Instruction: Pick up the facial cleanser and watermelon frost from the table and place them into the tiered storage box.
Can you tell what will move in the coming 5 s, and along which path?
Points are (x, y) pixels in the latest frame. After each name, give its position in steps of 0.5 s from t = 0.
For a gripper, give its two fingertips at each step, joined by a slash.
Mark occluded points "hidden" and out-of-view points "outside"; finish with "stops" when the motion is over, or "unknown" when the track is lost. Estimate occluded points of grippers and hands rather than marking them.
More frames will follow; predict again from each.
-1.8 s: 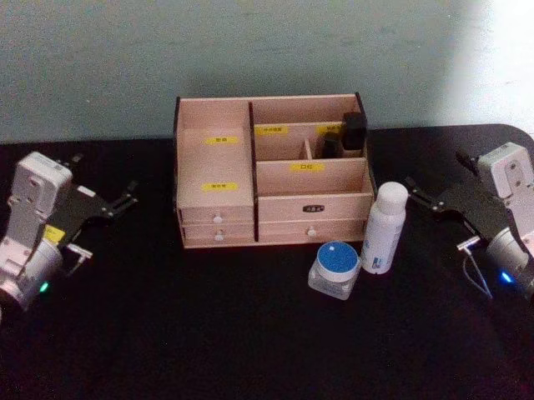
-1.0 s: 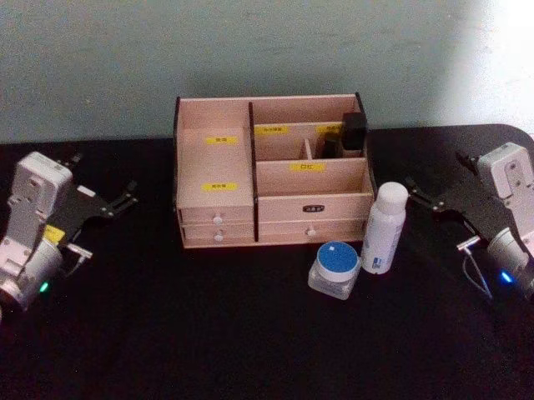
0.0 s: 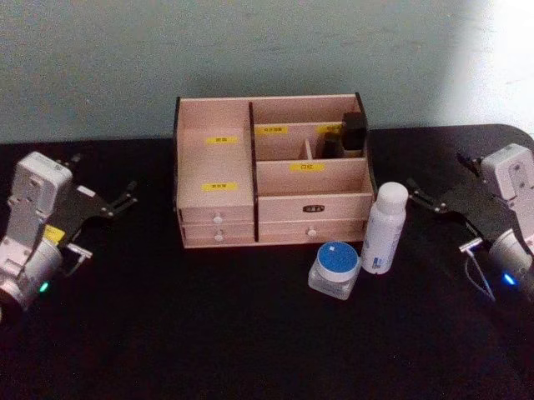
white bottle: (384, 228) (384, 228) (384, 228) (384, 228) (384, 228) (384, 228) (383, 228) (388, 223) (388, 197) (366, 161) (333, 132)
robot's right gripper: (413, 180)/(461, 153) (423, 219)/(472, 190) (403, 263)/(447, 233) (372, 240)/(416, 214) (366, 232)/(410, 207) (370, 229)/(405, 209) (375, 226)/(400, 212) (380, 223)/(406, 208) (387, 197)/(413, 179) (363, 164)/(389, 145) (327, 128)/(352, 111)

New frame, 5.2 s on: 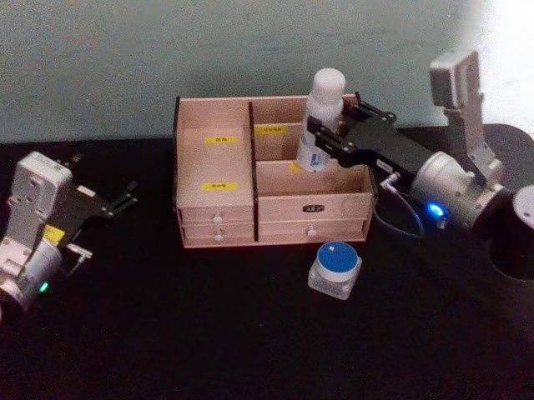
white bottle: (320, 121) (302, 110) (293, 110) (293, 120) (292, 127) (292, 132) (291, 137) stops
robot's right gripper: (313, 118)/(338, 101) (291, 100)/(315, 84) (286, 106)/(309, 91) (286, 114)/(310, 99) (286, 126)/(308, 113) (285, 134)/(307, 121) (283, 135)/(310, 120) (278, 139)/(316, 117) (287, 151)/(325, 126) (310, 193)/(347, 163) (327, 249)/(361, 216)

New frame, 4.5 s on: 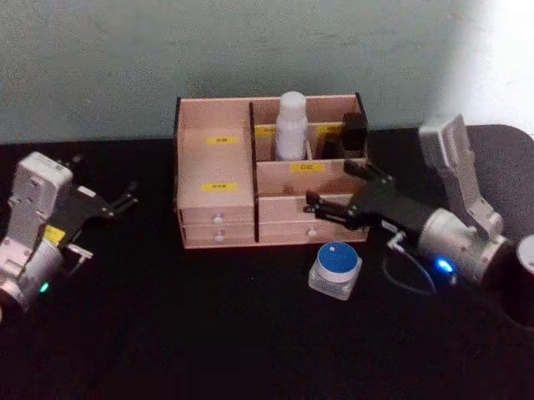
clear jar with blue lid: (335, 271) (335, 271) (335, 271) (335, 271) (335, 271) (335, 271) (337, 268) (334, 263) (307, 226) (281, 188) (249, 162)
robot's right gripper: (310, 193)/(347, 163) (327, 249)/(361, 216) (326, 271)/(358, 237) (323, 270)/(355, 236) (321, 273)/(353, 239) (321, 273)/(353, 239) (325, 267)/(348, 243) (324, 263)/(347, 239) (307, 230)/(330, 203) (269, 188)/(292, 160) (234, 159)/(257, 133)

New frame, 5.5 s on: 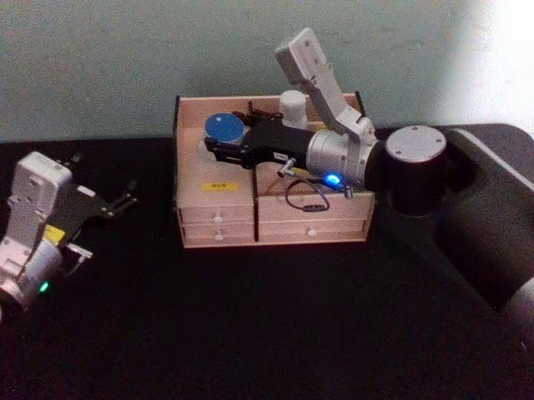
clear jar with blue lid: (224, 141) (214, 139) (215, 147) stops
robot's right gripper: (210, 139)/(234, 116) (200, 137)/(223, 116) (201, 144)/(224, 123) (201, 145)/(224, 123) (197, 149)/(229, 118) (200, 140)/(233, 109) (233, 115)/(270, 84) (308, 109)/(351, 81) (374, 139)/(423, 117) (399, 178)/(448, 163) (395, 186)/(443, 171)

